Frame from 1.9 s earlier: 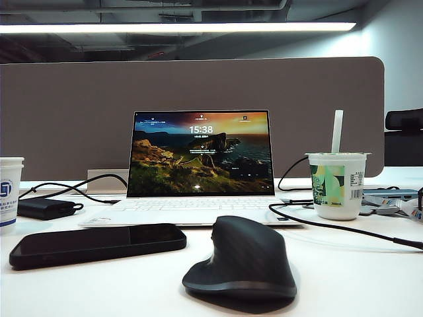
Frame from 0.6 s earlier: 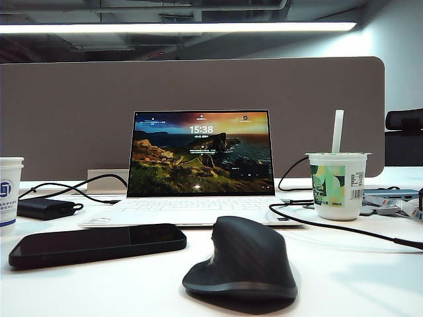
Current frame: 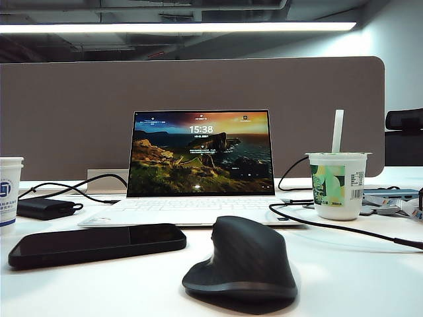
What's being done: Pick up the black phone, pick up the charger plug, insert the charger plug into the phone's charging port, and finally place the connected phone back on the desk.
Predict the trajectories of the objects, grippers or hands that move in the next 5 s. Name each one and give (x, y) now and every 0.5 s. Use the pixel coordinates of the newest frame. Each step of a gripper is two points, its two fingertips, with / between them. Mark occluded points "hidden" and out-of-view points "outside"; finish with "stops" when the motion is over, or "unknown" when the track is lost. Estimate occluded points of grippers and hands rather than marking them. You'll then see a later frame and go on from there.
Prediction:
robot's left gripper: outside outside outside (108, 56)/(108, 55) (114, 133)/(123, 125) (105, 182)/(127, 165) (99, 209)/(126, 189) (88, 232)/(117, 208) (82, 237)/(112, 207) (93, 233)/(121, 209) (88, 231)/(120, 216)
robot's right gripper: outside outside outside (211, 21)/(212, 22) (182, 67)/(182, 67) (159, 96)/(159, 97) (143, 132)/(144, 132) (123, 189)/(124, 189) (125, 200)/(126, 200) (123, 214)/(124, 214) (128, 214)/(128, 214)

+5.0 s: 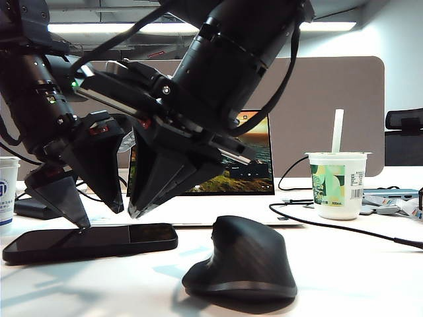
black phone: (91, 243) (90, 242) (89, 242) (89, 243) (89, 253) (88, 262) stops
black computer mouse: (243, 262) (243, 262) (243, 262) (243, 262) (243, 262) (243, 262) (252, 260) (284, 255) (311, 246) (316, 242) (316, 242)
robot's left gripper: (88, 230)/(120, 215) (101, 224)/(133, 206) (96, 226)/(128, 212) (92, 236)/(125, 219) (89, 248)/(123, 215) (88, 252)/(123, 214) (87, 252)/(122, 216) (84, 253)/(120, 219) stops
robot's right gripper: (128, 214)/(128, 214) (131, 214)/(132, 214) (131, 214)/(132, 214) (134, 218)/(135, 218) (137, 223)/(137, 223) (121, 239)/(122, 240) (138, 242)/(139, 242) (186, 257)/(187, 257) (257, 257)/(258, 257) (179, 245)/(180, 245) (149, 254)/(149, 254)

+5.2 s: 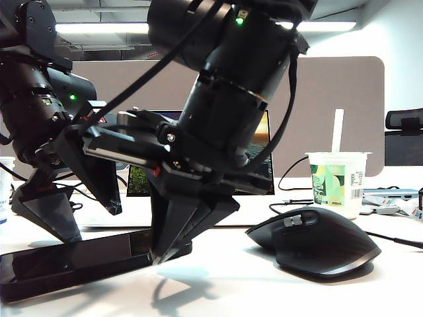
black phone: (88, 262) (88, 262) (87, 261) (85, 255) (86, 239) (86, 239) (93, 227) (110, 199) (132, 109) (127, 18) hidden
robot's left gripper: (82, 253)/(118, 220) (82, 253)/(118, 220) (87, 252)/(122, 214) (88, 249)/(121, 200) (110, 245)/(135, 198) (112, 246)/(125, 229) (119, 242)/(122, 239) (139, 204)/(140, 202) (157, 110)/(158, 108) (156, 1)/outside outside
robot's right gripper: (149, 263)/(149, 263) (136, 271)/(137, 272) (128, 273)/(128, 273) (137, 272)/(137, 273) (134, 269)/(135, 269) (134, 269)/(135, 269) (132, 270)/(133, 270) (171, 128)/(172, 129) (316, 76)/(317, 76) (376, 101)/(376, 101) (403, 196)/(397, 188)

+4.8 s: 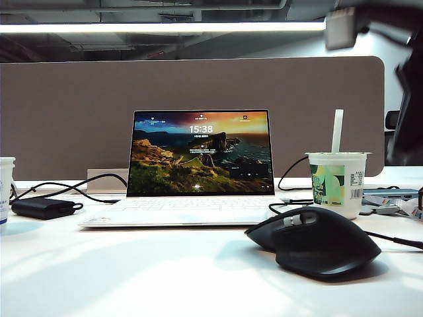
charger plug on black cable: (411, 244) (411, 244) (411, 244) (411, 244) (411, 244) (411, 244) (404, 225) (376, 154) (319, 73) hidden hidden
robot's right gripper: (398, 162)/(397, 161) (422, 211)/(416, 202) (416, 231)/(407, 221) (419, 253)/(411, 243) (418, 253)/(410, 242) (415, 255)/(405, 242) (415, 251)/(414, 250) (364, 168)/(364, 168) outside (302, 18)/(304, 21) (292, 162)/(302, 164)

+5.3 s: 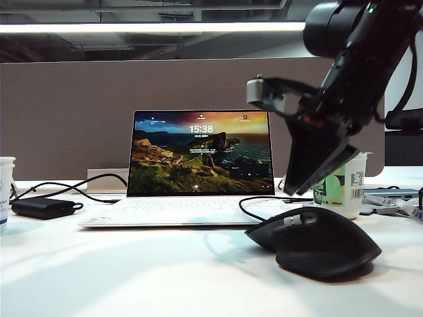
black computer mouse: (316, 242) (316, 242) (316, 242) (311, 246) (307, 249) stops
robot's right gripper: (285, 194)/(294, 194) (291, 218)/(299, 216) (301, 223)/(309, 220) (290, 223)/(298, 223) (295, 223)/(302, 220) (296, 240)/(303, 236) (304, 241)/(305, 240) (307, 240)/(307, 240) (255, 138)/(256, 139) outside outside

